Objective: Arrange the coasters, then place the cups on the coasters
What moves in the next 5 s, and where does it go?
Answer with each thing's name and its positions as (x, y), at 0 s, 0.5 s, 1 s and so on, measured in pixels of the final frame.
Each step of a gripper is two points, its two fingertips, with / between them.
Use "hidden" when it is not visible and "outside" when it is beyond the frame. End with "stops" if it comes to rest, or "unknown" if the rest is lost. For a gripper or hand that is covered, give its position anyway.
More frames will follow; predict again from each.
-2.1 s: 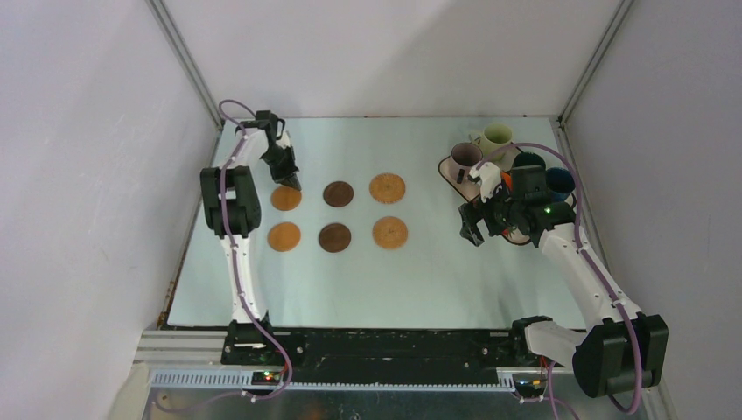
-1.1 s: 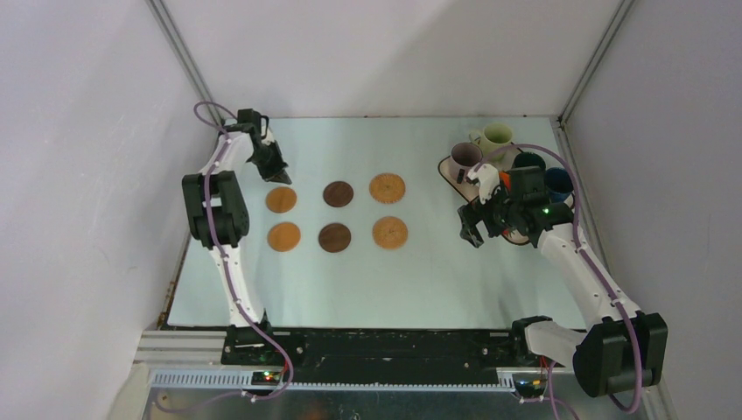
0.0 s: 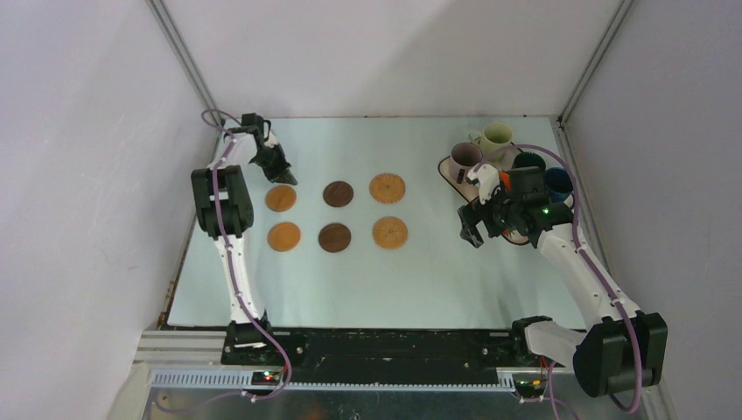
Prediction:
left gripper: (293, 184)/(297, 182) (290, 189)/(293, 186) (286, 193)/(289, 191) (289, 193)/(292, 191) (294, 192)/(297, 189) (294, 189)/(300, 186) (292, 189)/(304, 182) (290, 191)/(310, 177) (278, 178)/(302, 162) (256, 148)/(279, 136) (233, 118)/(256, 110)
right gripper: (477, 246)/(495, 236) (477, 246)/(495, 236) (477, 246)/(495, 236) (477, 246)/(495, 236) (477, 246)/(495, 236) (477, 246)/(495, 236) (477, 246)/(495, 236) (477, 246)/(495, 236) (479, 243)/(498, 234) (485, 236)/(506, 230) (491, 230)/(513, 227)

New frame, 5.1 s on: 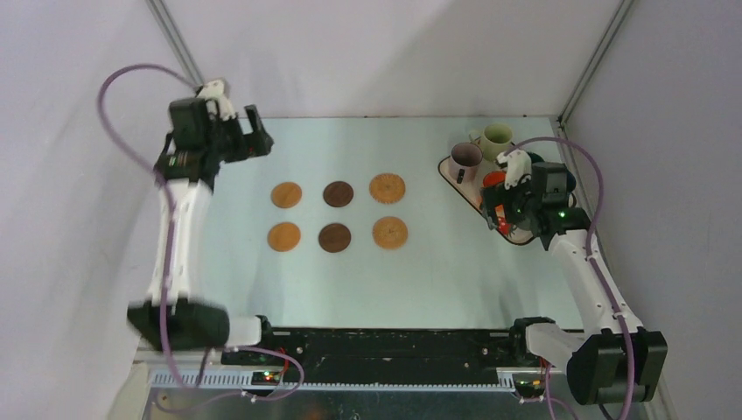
orange mug: (495, 191) (495, 191) (495, 191) (495, 191) (495, 191) (495, 191) (492, 191) (488, 190) (484, 175) (414, 158) (339, 165)
left gripper: (230, 113)/(252, 106) (207, 193)/(251, 192) (192, 213)/(252, 210) (189, 217)/(253, 214) (190, 217)/(254, 215) (190, 217)/(254, 215) (190, 217)/(253, 215) (190, 217)/(253, 215) (189, 217)/(252, 215) (182, 221)/(246, 214) (176, 225)/(242, 214)
right gripper: (492, 229)/(515, 226) (482, 208)/(507, 205) (478, 197)/(499, 200) (476, 196)/(496, 200) (478, 200)/(499, 201) (481, 203)/(501, 203) (485, 204)/(499, 204) (490, 205)/(495, 205) (489, 190)/(494, 191) (423, 168)/(428, 166) (348, 171)/(353, 167)

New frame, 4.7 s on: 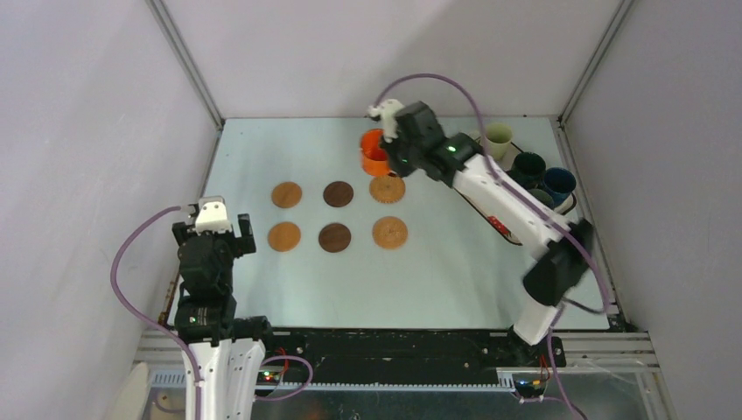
orange mug: (377, 153) (318, 171) (284, 180) stops
right gripper: (387, 161)/(392, 157) (326, 177)/(331, 172) (291, 184)/(296, 179) (289, 187)/(294, 182) (289, 186)/(295, 182) (290, 188)/(295, 184) (281, 186)/(300, 202) (281, 185)/(308, 206) (447, 175)/(470, 180) (485, 198)/(509, 196) (456, 184)/(479, 182)

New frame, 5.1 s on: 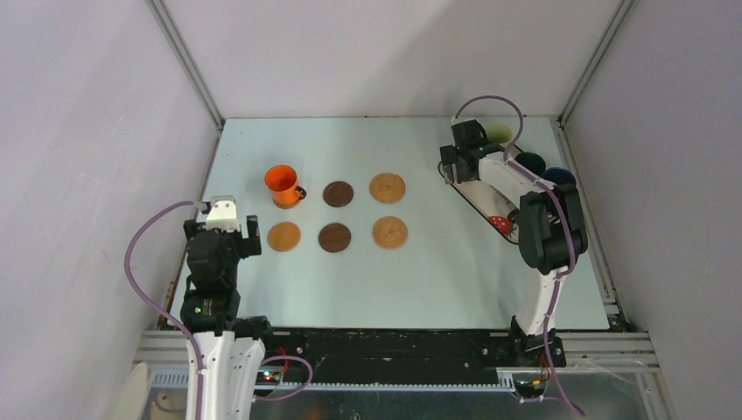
lilac mug: (465, 161) (467, 161) (475, 160) (465, 155) (429, 155) (381, 183) (351, 215) (351, 211) (352, 212) (349, 221) (350, 222)
right gripper: (451, 182)/(474, 180) (465, 181)/(475, 180) (477, 180)/(484, 179) (472, 178)/(478, 177) (440, 178)/(445, 174) (395, 201)/(400, 195) (368, 227)/(371, 221) (368, 223)/(371, 217) (368, 223)/(371, 217) (363, 229)/(366, 224) (362, 231)/(365, 225)

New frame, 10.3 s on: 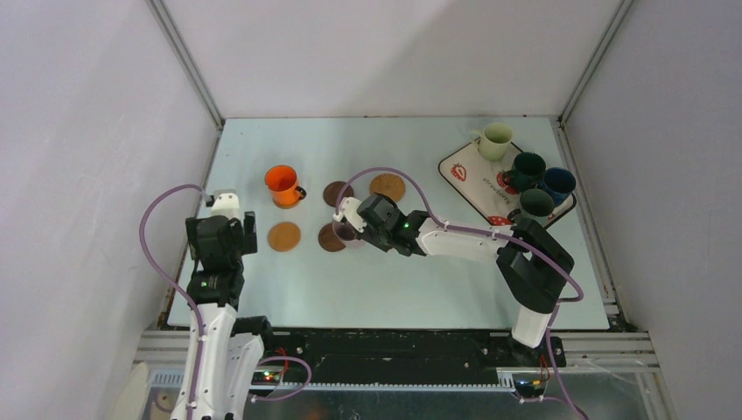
lilac mug: (349, 230) (349, 230) (348, 230) (351, 230) (344, 192) (342, 177) (343, 183) (334, 188) (335, 185) stops
right gripper: (357, 238)/(361, 232) (357, 238)/(361, 232) (357, 238)/(361, 232) (364, 236)/(368, 230) (354, 198)/(358, 193) (349, 180)/(354, 176) (350, 186)/(355, 181) (338, 192)/(343, 187) (341, 188)/(345, 183) (341, 186)/(348, 187) (337, 186)/(349, 195)

